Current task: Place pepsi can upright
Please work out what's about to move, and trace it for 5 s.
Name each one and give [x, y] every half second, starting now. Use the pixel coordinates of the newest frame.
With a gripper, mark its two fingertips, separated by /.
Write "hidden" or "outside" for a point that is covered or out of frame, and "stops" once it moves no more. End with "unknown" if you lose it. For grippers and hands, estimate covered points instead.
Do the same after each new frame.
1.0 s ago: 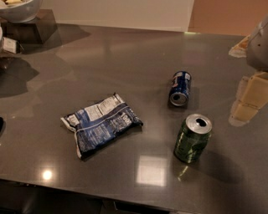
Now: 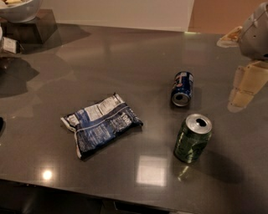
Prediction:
blue pepsi can: [182, 89] [180, 89] [180, 89] [181, 89] [181, 89] [181, 89] [181, 89] [181, 89] [180, 89] [186, 82] [191, 77]
robot gripper: [218, 44]/[233, 110] [198, 42]/[221, 101] [180, 46]/[212, 98] [168, 54]/[207, 97] [162, 63]/[207, 96] [156, 71]/[208, 95] [156, 80]/[206, 96] [160, 86]/[200, 97] [167, 91]/[192, 98] [173, 81]/[196, 91] [180, 69]/[197, 86]

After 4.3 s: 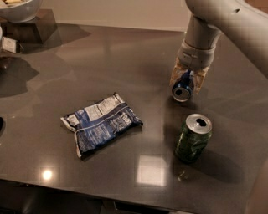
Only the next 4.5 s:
blue pepsi can: [184, 84] [189, 79] [195, 73] [199, 69] [197, 77] [193, 89] [192, 95] [189, 97] [187, 97] [187, 98]
robot gripper: [171, 85]/[196, 93] [178, 73]/[197, 88] [185, 61]/[198, 82] [191, 53]/[198, 78] [192, 61]/[195, 84] [192, 74]/[192, 94] [192, 80]/[191, 99] [190, 83]/[189, 100] [188, 83]/[186, 99] [187, 76]/[198, 112]

